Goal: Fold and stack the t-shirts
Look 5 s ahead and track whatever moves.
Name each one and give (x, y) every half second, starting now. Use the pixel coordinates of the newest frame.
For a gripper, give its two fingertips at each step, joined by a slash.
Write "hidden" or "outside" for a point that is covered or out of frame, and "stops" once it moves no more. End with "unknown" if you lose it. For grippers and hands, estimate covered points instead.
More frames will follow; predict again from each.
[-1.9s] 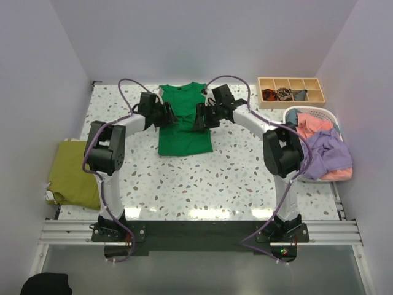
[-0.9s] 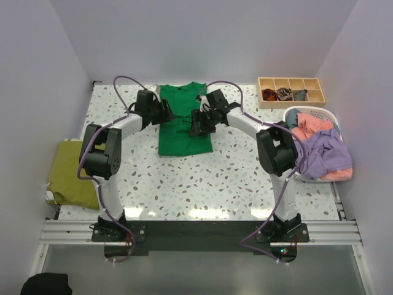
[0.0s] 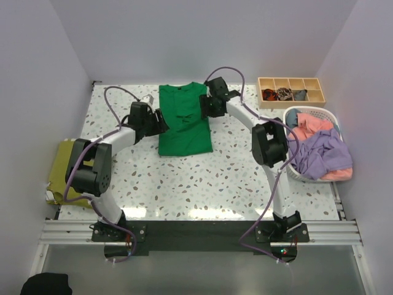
green t-shirt: (184, 120) (184, 120) (184, 120) (184, 120) (186, 126) (190, 140) (190, 140) (190, 140) (190, 136) (190, 129) (189, 122)
robot's left gripper: (158, 130)/(168, 128) (152, 152)/(164, 149) (158, 152)/(169, 149) (159, 150)/(169, 148) (165, 153)/(165, 153) (162, 170)/(165, 170) (160, 168)/(168, 166) (165, 170)/(165, 170) (166, 157)/(166, 157) (169, 140)/(169, 140) (174, 116)/(174, 116)
robot's right gripper: (202, 118)/(213, 116) (213, 134)/(223, 133) (205, 142)/(214, 142) (203, 146)/(212, 147) (207, 152)/(207, 152) (215, 170)/(222, 171) (214, 172)/(221, 175) (206, 175)/(206, 176) (207, 166)/(207, 166) (207, 143)/(207, 143) (207, 125)/(207, 125)

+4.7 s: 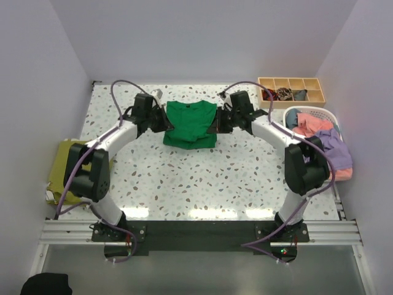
green t-shirt: (190, 125) (189, 119) (189, 117) (190, 116) (190, 116) (192, 115) stops
robot's left gripper: (173, 128)/(173, 128) (173, 108)/(173, 108) (171, 101)/(177, 98) (164, 86)/(171, 85) (185, 102)/(189, 101) (181, 98)/(187, 98) (175, 97)/(181, 97) (170, 100)/(177, 100) (156, 105)/(169, 103) (160, 125)/(171, 121) (173, 115)/(177, 113)
robot's right gripper: (208, 132)/(208, 132) (207, 117)/(208, 117) (205, 103)/(211, 105) (203, 96)/(212, 97) (192, 107)/(200, 108) (196, 105)/(205, 104) (200, 104)/(210, 102) (217, 94)/(228, 94) (210, 102)/(220, 102) (210, 111)/(219, 112) (209, 111)/(218, 112)

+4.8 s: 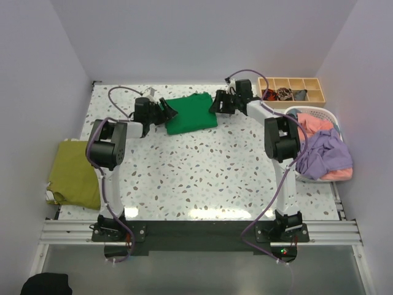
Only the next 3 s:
green t-shirt: (190, 114) (177, 101) (147, 89) (116, 94) (111, 94) (108, 94) (107, 95)
robot's left gripper: (168, 117)/(177, 113) (179, 108)/(179, 108) (121, 75)/(121, 75) (99, 97)/(101, 96) (85, 93)/(97, 90) (96, 76)/(116, 73) (168, 86)/(189, 92)
robot's right gripper: (210, 111)/(219, 112) (212, 116)/(221, 117) (215, 120)/(224, 121) (214, 120)/(223, 121) (214, 122)/(222, 124) (214, 126)/(223, 128) (218, 130)/(233, 129)

